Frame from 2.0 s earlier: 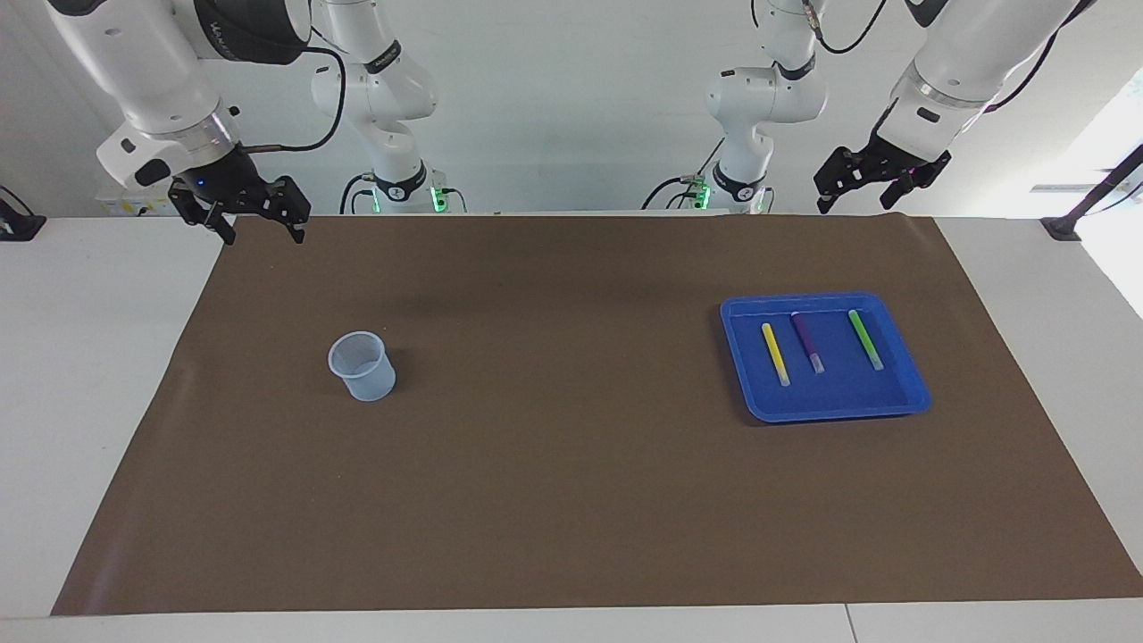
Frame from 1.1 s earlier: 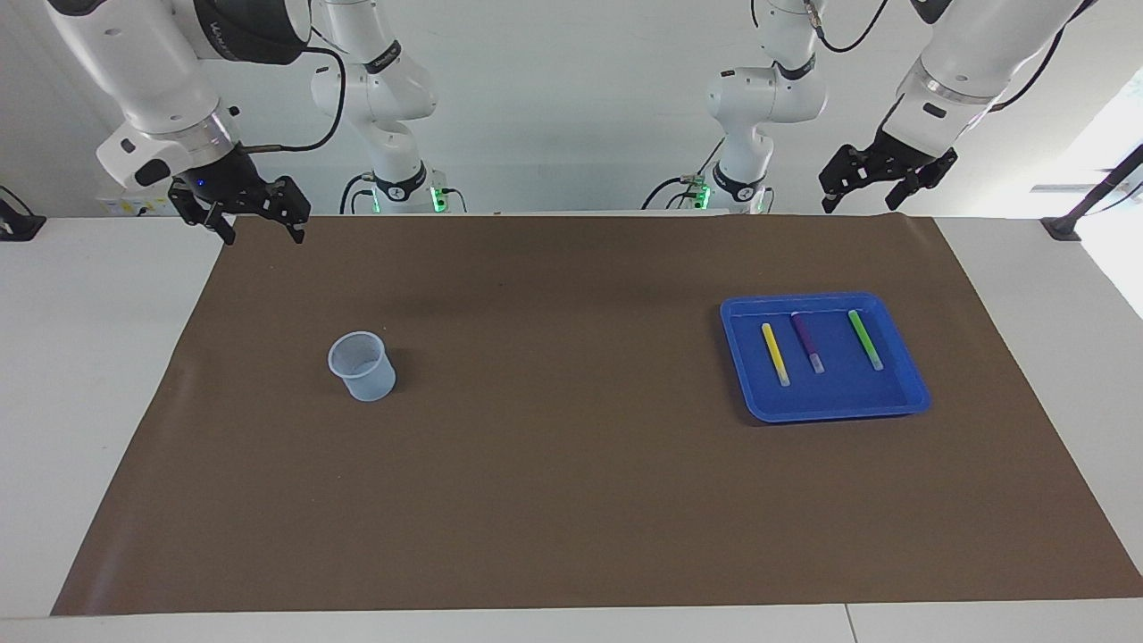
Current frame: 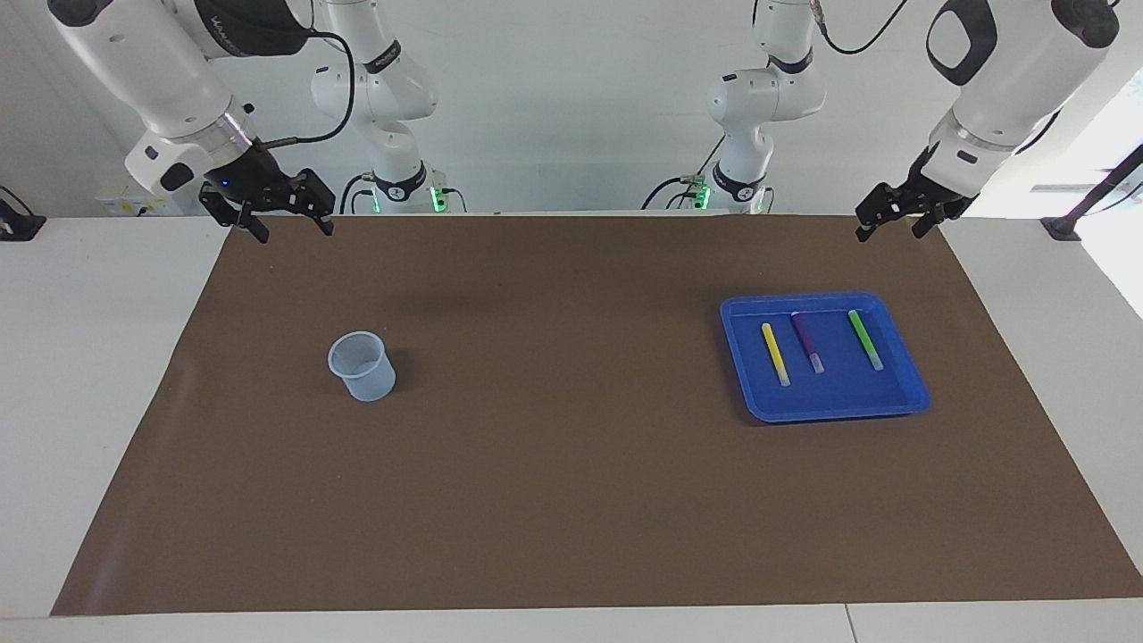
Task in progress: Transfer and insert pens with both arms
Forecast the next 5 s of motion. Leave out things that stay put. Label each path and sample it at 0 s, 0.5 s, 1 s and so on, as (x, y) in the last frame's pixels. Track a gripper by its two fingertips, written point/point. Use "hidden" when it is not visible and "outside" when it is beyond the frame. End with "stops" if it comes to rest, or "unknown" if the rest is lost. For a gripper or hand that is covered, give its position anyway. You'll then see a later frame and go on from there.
green pen: (864, 339) (864, 339) (864, 339) (864, 339) (864, 339) (863, 339) (863, 339) (872, 336) (845, 317) (746, 293) (648, 276)
robot's left gripper: (864, 237)/(916, 233) (851, 301)/(896, 297) (839, 338)/(883, 336) (839, 347)/(883, 346) (846, 353)/(882, 352) (856, 355)/(876, 354) (863, 355)/(871, 355) (871, 356)/(879, 355) (871, 335)/(878, 333) (763, 302)/(765, 295) (653, 294)/(652, 286)
robot's right gripper: (269, 237)/(329, 230) (334, 244)/(382, 233) (426, 253)/(467, 249) (448, 257)/(484, 255) (454, 256)/(490, 253) (459, 255)/(495, 251) (463, 253)/(500, 249) (463, 253)/(500, 249) (469, 253)/(506, 249) (480, 251)/(513, 246) (518, 245)/(555, 234)

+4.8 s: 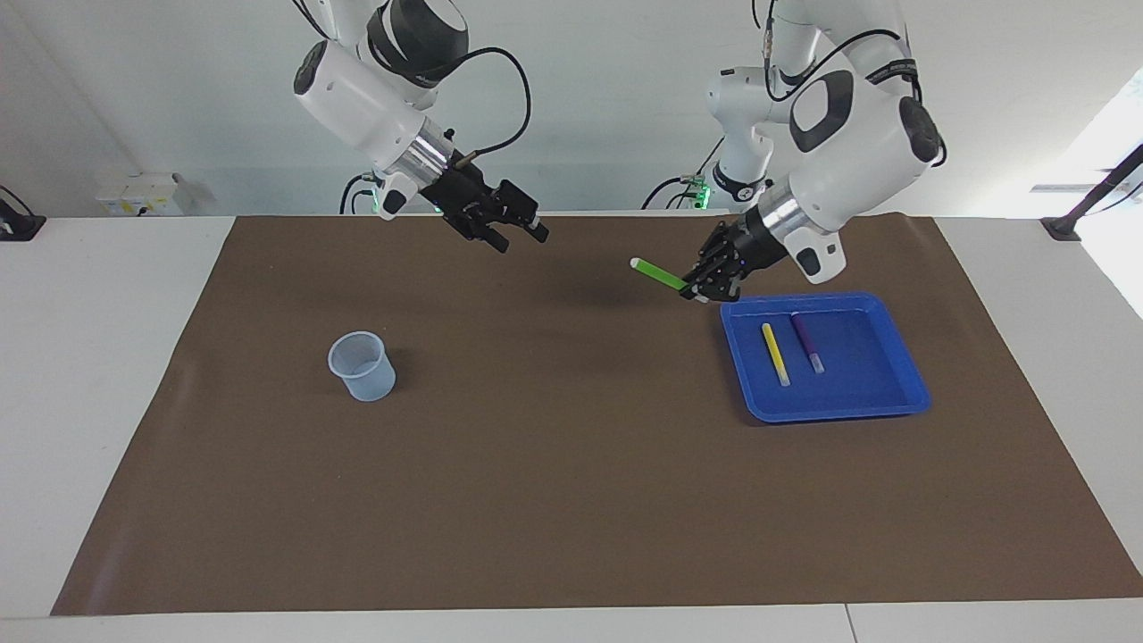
green pen: (668, 280) (612, 269) (598, 264) (591, 263) (593, 263) (594, 263) (595, 262) (565, 263) (466, 283) (375, 317) (345, 337)
robot's left gripper: (691, 294)/(691, 286) (627, 284)/(626, 276) (613, 278)/(612, 270) (606, 276)/(605, 268) (607, 275)/(606, 267) (607, 275)/(606, 267) (608, 276)/(606, 268) (616, 289)/(608, 252) (652, 305)/(644, 264) (730, 318)/(737, 285) (805, 320)/(838, 305)
robot's right gripper: (507, 248)/(543, 238) (542, 242)/(579, 231) (556, 250)/(590, 240) (560, 253)/(588, 245) (563, 260)/(589, 252) (572, 259)/(585, 256) (575, 259)/(582, 257) (567, 258)/(575, 256) (455, 281)/(465, 278) (361, 316)/(372, 313) (335, 338)/(346, 335)

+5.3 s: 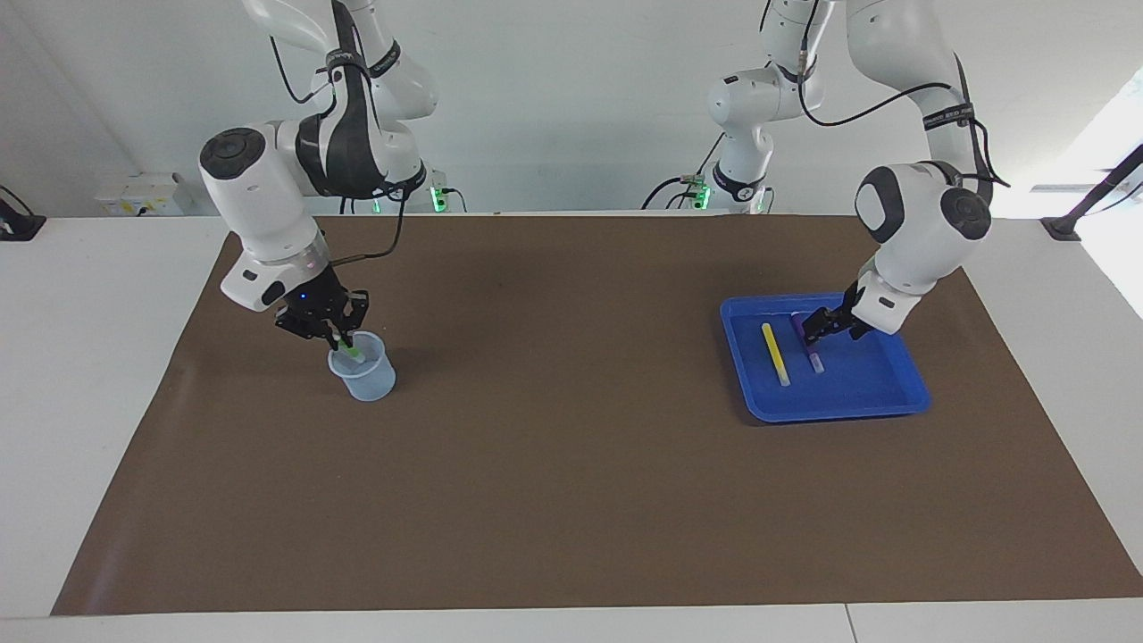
green pen: (346, 347) (357, 353) (363, 360) stops
purple pen: (807, 341) (807, 341) (808, 341) (812, 340) (817, 334) (816, 308) (730, 285) (656, 277) (608, 264) (588, 256) (588, 257)
robot's left gripper: (811, 343)/(853, 336) (802, 357)/(842, 356) (804, 357)/(832, 356) (814, 357)/(822, 357) (821, 351)/(829, 351) (825, 326)/(831, 324) (745, 303)/(748, 296) (670, 295)/(669, 287) (615, 274)/(613, 266) (606, 271)/(603, 263) (604, 270)/(602, 262)
robot's right gripper: (338, 347)/(349, 344) (349, 353)/(360, 350) (332, 353)/(371, 344) (349, 315)/(403, 296) (386, 254)/(433, 230) (437, 242)/(474, 226) (477, 239)/(512, 225) (513, 247)/(548, 231) (544, 242)/(582, 223) (556, 244)/(590, 227) (561, 245)/(586, 233)

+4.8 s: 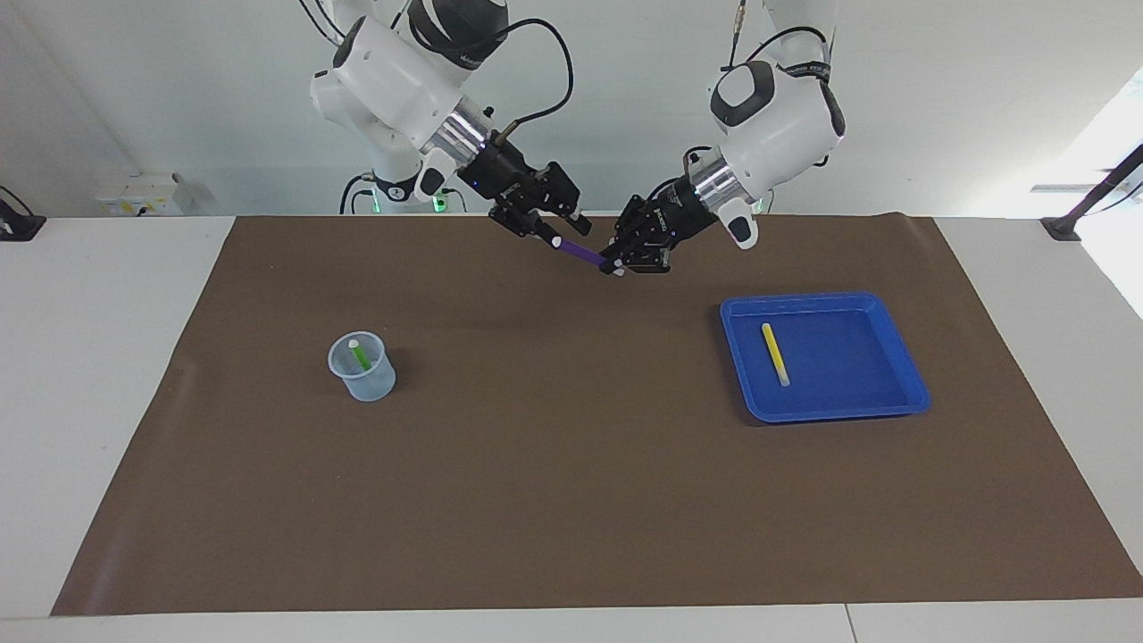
purple pen: (588, 257) (589, 255) (591, 257) (591, 257) (591, 257) (591, 257) (591, 261) (494, 276) (395, 302) (350, 324) (347, 337)
robot's left gripper: (604, 270)/(602, 262) (605, 270)/(603, 262) (606, 271)/(604, 263) (607, 271)/(604, 263) (608, 271)/(605, 263) (607, 271)/(604, 263) (621, 284)/(607, 250) (653, 297)/(634, 255) (709, 311)/(707, 277) (751, 328)/(771, 303) (767, 338)/(808, 332)
robot's right gripper: (561, 244)/(588, 230) (560, 246)/(582, 235) (558, 250)/(579, 239) (558, 253)/(579, 243) (564, 252)/(576, 246) (565, 252)/(574, 247) (561, 256)/(569, 253) (472, 273)/(481, 269) (362, 301)/(374, 297) (333, 331)/(345, 327) (336, 343)/(347, 339)

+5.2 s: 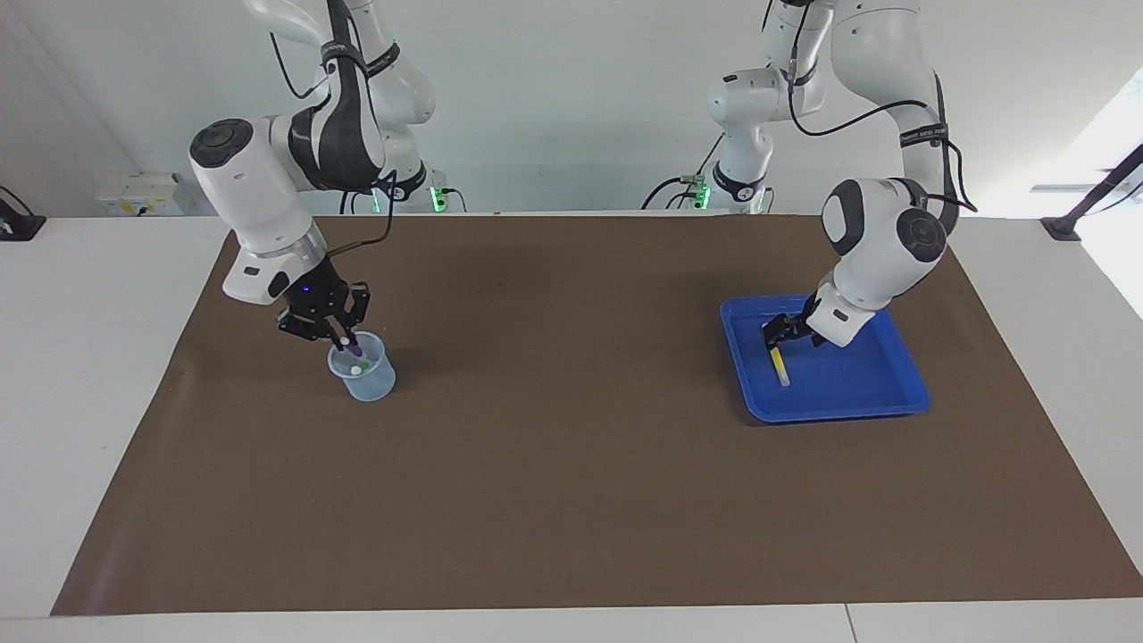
purple pen: (350, 341) (368, 375) stops
yellow pen: (775, 354) (775, 354) (775, 354) (775, 354) (779, 354) (795, 341) (767, 311) (674, 283) (618, 273) (589, 260) (580, 255)
robot's left gripper: (771, 346)/(814, 343) (766, 359)/(808, 358) (762, 358)/(798, 359) (765, 359)/(790, 360) (775, 360)/(783, 360) (789, 351)/(797, 351) (774, 315)/(779, 311) (683, 292)/(684, 284) (617, 284)/(615, 275) (591, 266)/(589, 257) (586, 264)/(584, 256)
robot's right gripper: (342, 347)/(353, 342) (334, 352)/(370, 338) (355, 274)/(409, 249) (391, 234)/(435, 216) (407, 231)/(447, 216) (417, 233)/(458, 218) (448, 231)/(485, 217) (465, 232)/(501, 217) (512, 238)/(549, 223) (539, 243)/(573, 227) (543, 248)/(569, 236)

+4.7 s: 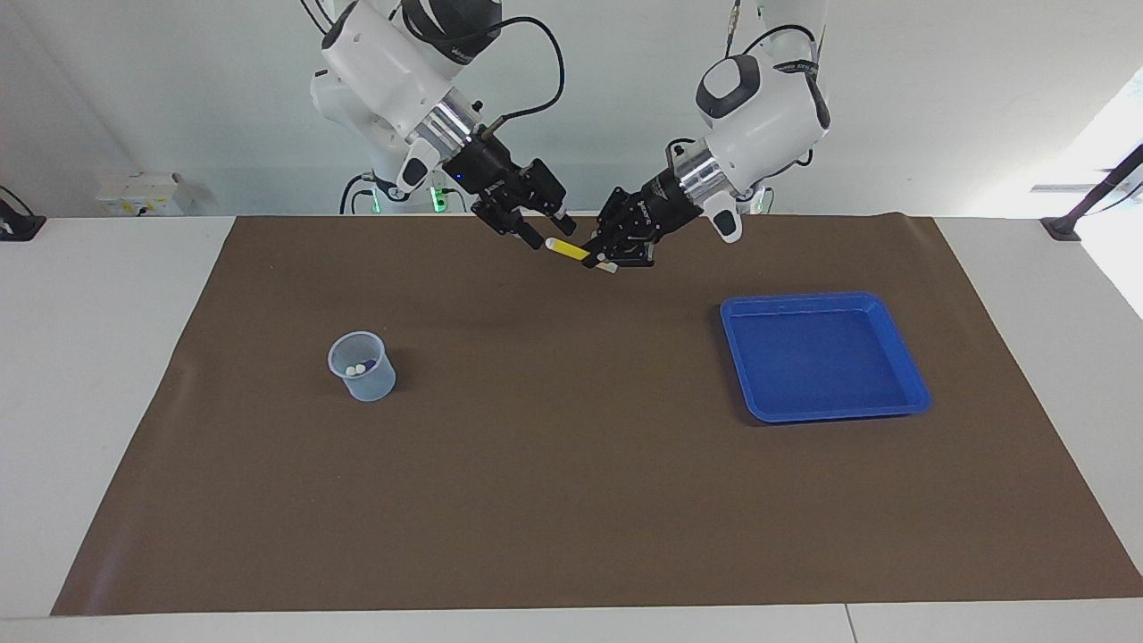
yellow pen: (580, 255) (580, 255) (580, 255) (580, 255) (578, 255) (572, 254) (574, 255) (575, 254) (522, 265) (427, 286) (352, 309)
robot's left gripper: (587, 264)/(584, 256) (586, 264)/(583, 255) (586, 264)/(583, 255) (586, 264)/(582, 255) (586, 265)/(583, 256) (578, 262)/(575, 253) (579, 262)/(576, 254) (581, 262)/(577, 254) (591, 273)/(575, 238) (654, 302)/(626, 257) (692, 316)/(667, 274)
robot's right gripper: (542, 245)/(571, 231) (543, 248)/(569, 237) (547, 247)/(568, 238) (547, 247)/(568, 238) (548, 249)/(565, 242) (547, 252)/(564, 244) (551, 251)/(564, 245) (552, 253)/(560, 250) (550, 252)/(558, 248) (404, 290)/(414, 286) (349, 319)/(360, 315)

